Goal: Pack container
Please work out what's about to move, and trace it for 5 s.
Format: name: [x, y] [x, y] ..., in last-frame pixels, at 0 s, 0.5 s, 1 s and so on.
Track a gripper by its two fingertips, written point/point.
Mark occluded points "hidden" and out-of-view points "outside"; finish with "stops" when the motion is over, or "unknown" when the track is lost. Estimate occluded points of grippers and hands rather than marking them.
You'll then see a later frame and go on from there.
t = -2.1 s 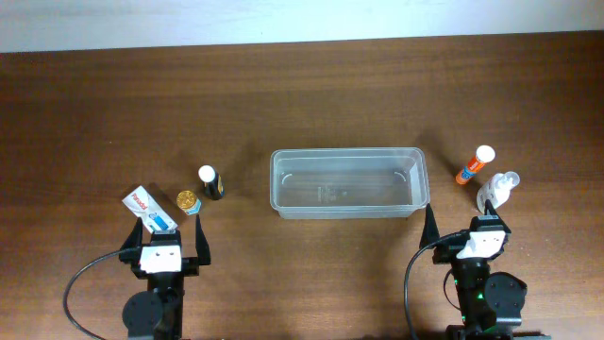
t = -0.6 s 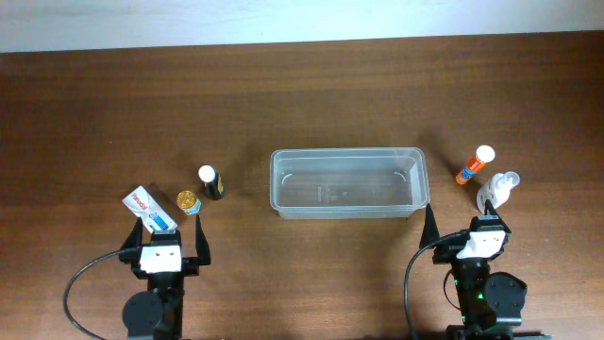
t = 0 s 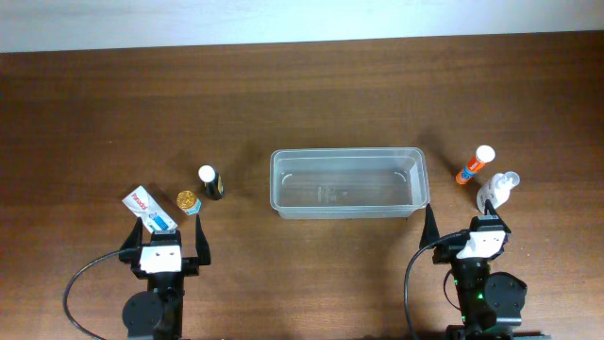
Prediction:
orange tube with white cap: [475, 164] [475, 164] [475, 164] [475, 164] [475, 164] [475, 164] [470, 163] [451, 158] [432, 153] [415, 166] [409, 174]
white nozzle bottle: [496, 192] [496, 192] [496, 192] [496, 192] [489, 192] [473, 194] [461, 195] [458, 195] stops
robot's left gripper: [143, 219]/[196, 217] [143, 218]/[195, 216] [113, 200]/[171, 192] [141, 154]/[193, 154] [160, 154]/[208, 155] stops
robot's right gripper: [430, 206]/[480, 204] [430, 206]/[480, 204] [454, 186]/[506, 192] [456, 141]/[510, 150] [463, 136]/[511, 149] [457, 156]/[496, 169] [470, 154]/[489, 160] [478, 152]/[488, 155] [435, 135]/[446, 134] [391, 152]/[400, 149] [393, 163]/[416, 157]

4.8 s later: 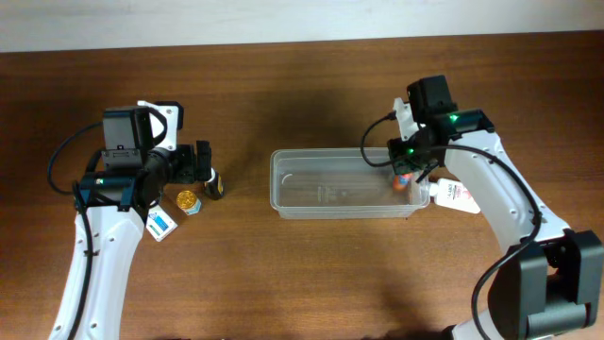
white nozzle bottle: [454, 195] [454, 195] [454, 195] [454, 195] [454, 195] [454, 195] [454, 195] [454, 194] [454, 191] [455, 161] [431, 146]
robot's right gripper: [398, 161]/[408, 158] [393, 167]/[419, 161] [462, 112]/[509, 133] [439, 151]/[463, 192] [434, 159]/[447, 202] [426, 168]/[436, 208] [424, 181]/[431, 208] [426, 192]/[428, 199] [427, 191]/[428, 193] [438, 159]/[439, 161] [459, 131]/[459, 131]

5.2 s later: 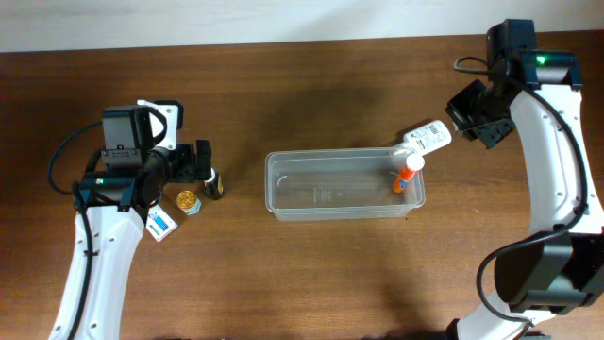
white nozzle bottle: [423, 141] [423, 141] [423, 141] [423, 141] [423, 141] [423, 141] [423, 141] [422, 142] [424, 143] [437, 125] [444, 112]
robot's right gripper: [460, 131]/[460, 131] [458, 129]/[462, 134] [454, 125]/[468, 136] [446, 111]/[477, 127] [428, 117]/[457, 143] [414, 124]/[442, 152] [413, 125]/[439, 152] [417, 132]/[434, 150] [418, 134]/[433, 149] [423, 115]/[440, 130] [435, 87]/[460, 95]

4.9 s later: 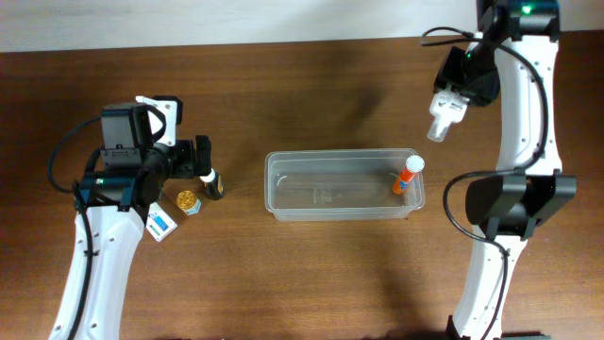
white nozzle bottle: [447, 110] [426, 131] [408, 152] [406, 176] [385, 187] [376, 200] [370, 203] stops
robot's left gripper: [159, 145]/[208, 146] [159, 145]/[208, 146] [160, 146]/[208, 147] [160, 146]/[208, 147] [160, 146]/[208, 147] [160, 146]/[208, 147] [160, 146]/[208, 147] [169, 158]/[210, 157] [194, 171]/[228, 172] [204, 178]/[224, 178] [203, 174]/[215, 174]
robot's right gripper: [436, 91]/[460, 102] [397, 80]/[425, 79] [387, 145]/[416, 136] [380, 176]/[401, 161] [357, 187]/[370, 165] [356, 208]/[369, 178] [356, 146]/[394, 113] [478, 122]/[529, 134] [484, 126]/[532, 142] stops

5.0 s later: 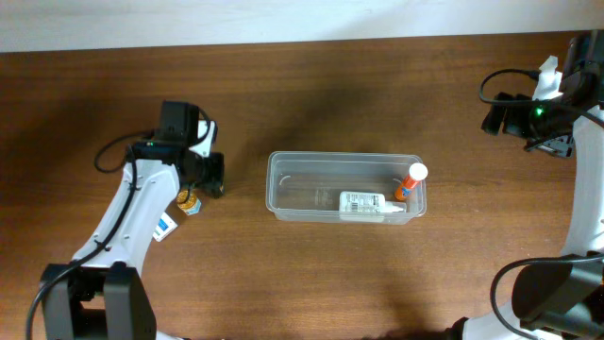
dark bottle with white cap: [211, 182] hidden hidden [371, 183] [372, 186] stops
robot's left gripper: [203, 174]/[215, 174] [266, 114]/[279, 118] [342, 146]/[352, 154] [367, 164]/[377, 172] [347, 161]/[382, 189] [180, 140]/[235, 139] [165, 197]/[210, 183] [178, 212]/[217, 200] [190, 212]/[206, 207] [182, 209]/[209, 202] [187, 206]/[204, 201]

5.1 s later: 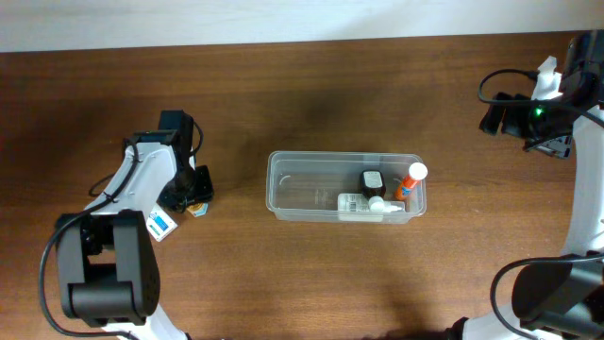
small jar with gold lid: [195, 204] hidden hidden hidden [344, 181] stops
white Panadol box: [150, 213] hidden [150, 213] [150, 213] [150, 213] [150, 213] [150, 213] [151, 213] [154, 211] [182, 147] hidden
robot's left gripper: [186, 208]/[204, 203] [226, 173]/[245, 171] [329, 172]/[348, 178] [326, 179]/[359, 190] [217, 157]/[270, 157] [117, 203]/[154, 166] [136, 233]/[166, 199] [148, 228]/[167, 207] [151, 225]/[165, 212] [200, 130]/[221, 131] [306, 154]/[317, 175]

